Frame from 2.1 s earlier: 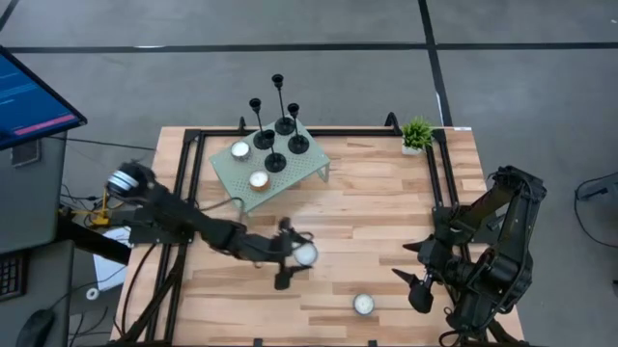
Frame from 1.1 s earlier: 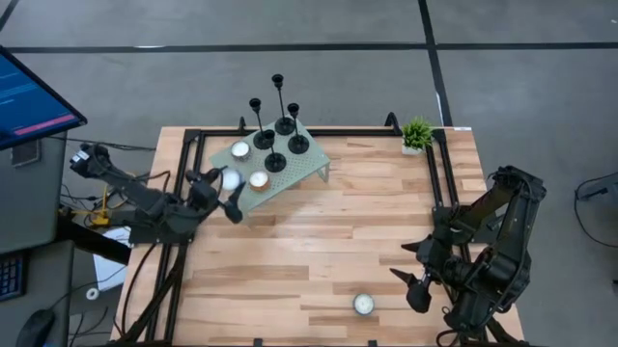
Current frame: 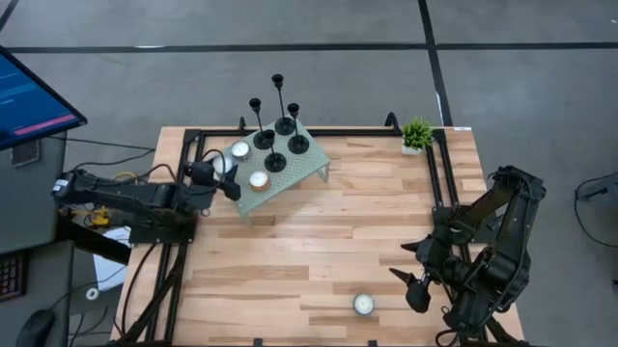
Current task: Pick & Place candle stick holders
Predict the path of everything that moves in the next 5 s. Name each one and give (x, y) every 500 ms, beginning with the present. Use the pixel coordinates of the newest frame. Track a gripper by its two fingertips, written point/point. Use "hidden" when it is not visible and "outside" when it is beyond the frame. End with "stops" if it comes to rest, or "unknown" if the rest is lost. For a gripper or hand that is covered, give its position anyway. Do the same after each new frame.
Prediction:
left gripper: (214, 158)/(238, 164) (212, 159)/(236, 165) (210, 158)/(234, 164) (210, 157)/(234, 163) (213, 157)/(237, 163) (220, 155)/(243, 165) (221, 147)/(243, 161) (221, 152)/(242, 166) (221, 161)/(242, 174) (222, 167)/(243, 180) (224, 168)/(243, 181)

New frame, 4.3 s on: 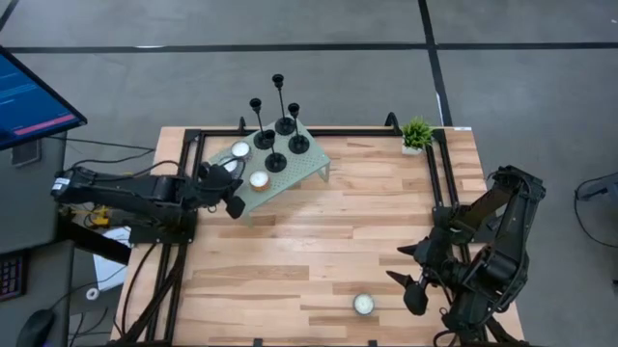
left gripper: (221, 167)/(242, 179) (223, 167)/(243, 180) (225, 168)/(244, 181) (239, 188)/(252, 198) (264, 249)/(264, 252) (244, 243)/(244, 246) (225, 226)/(225, 229) (215, 220)/(215, 222) (212, 214)/(212, 217) (215, 211)/(215, 214) (217, 211)/(217, 214)
right gripper: (397, 249)/(385, 272) (396, 250)/(385, 273) (395, 252)/(385, 275) (394, 255)/(384, 278) (397, 286)/(386, 309) (384, 299)/(374, 322) (373, 295)/(365, 319) (372, 295)/(363, 320) (374, 289)/(363, 315) (373, 284)/(363, 309) (364, 286)/(355, 309)

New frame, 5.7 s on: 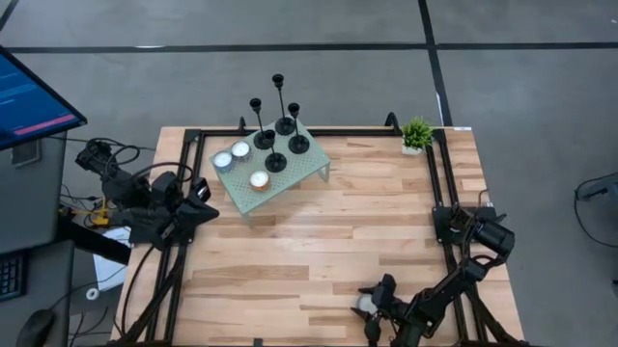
grey-green tealight candle holder: (367, 304) (363, 297) (323, 255) (284, 221) (254, 205) (246, 203) (243, 201) (244, 200) stops
left gripper: (219, 212)/(219, 215) (219, 212)/(219, 215) (207, 203)/(207, 206) (195, 194)/(195, 197) (186, 186)/(186, 189) stops
right gripper: (357, 290)/(350, 308) (354, 283)/(347, 303) (315, 240)/(304, 258) (277, 207)/(266, 224) (249, 191)/(237, 208) (241, 188)/(228, 205) (239, 185)/(226, 201) stops

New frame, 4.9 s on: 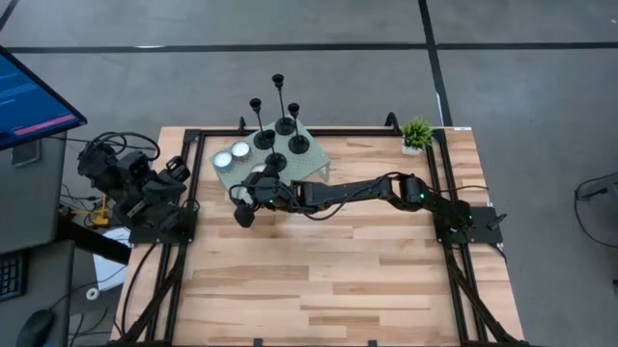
left gripper: (186, 186)/(186, 189) (186, 186)/(186, 189) (186, 186)/(186, 189) (185, 188)/(185, 191) (185, 189)/(185, 192) (186, 191)/(186, 194) (187, 192)/(187, 195) (187, 192)/(187, 195) (187, 192)/(187, 195) (190, 186)/(190, 189) (201, 159)/(202, 162)
right gripper: (242, 182)/(230, 198) (242, 181)/(228, 200) (242, 181)/(226, 201) (253, 191)/(239, 211) (257, 198)/(246, 215) (252, 202)/(246, 211) (249, 205)/(246, 207) (250, 205)/(248, 207) (250, 202)/(247, 204) (264, 186)/(262, 189) (369, 152)/(369, 155)

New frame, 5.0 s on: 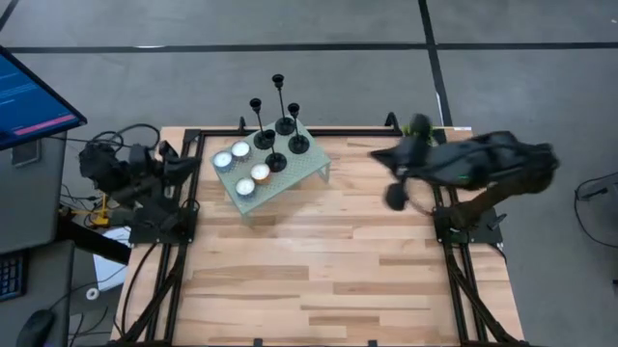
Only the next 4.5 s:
left gripper: (201, 159)/(202, 162) (206, 164)/(206, 167) (204, 167)/(204, 170) (222, 202)/(222, 205) (224, 227)/(223, 230) (221, 248)/(220, 250) (218, 268)/(216, 270) stops
right gripper: (369, 152)/(369, 155) (405, 163)/(404, 166) (408, 174)/(407, 177) (394, 193)/(394, 196) (391, 200)/(391, 203) (390, 204)/(390, 207) stops

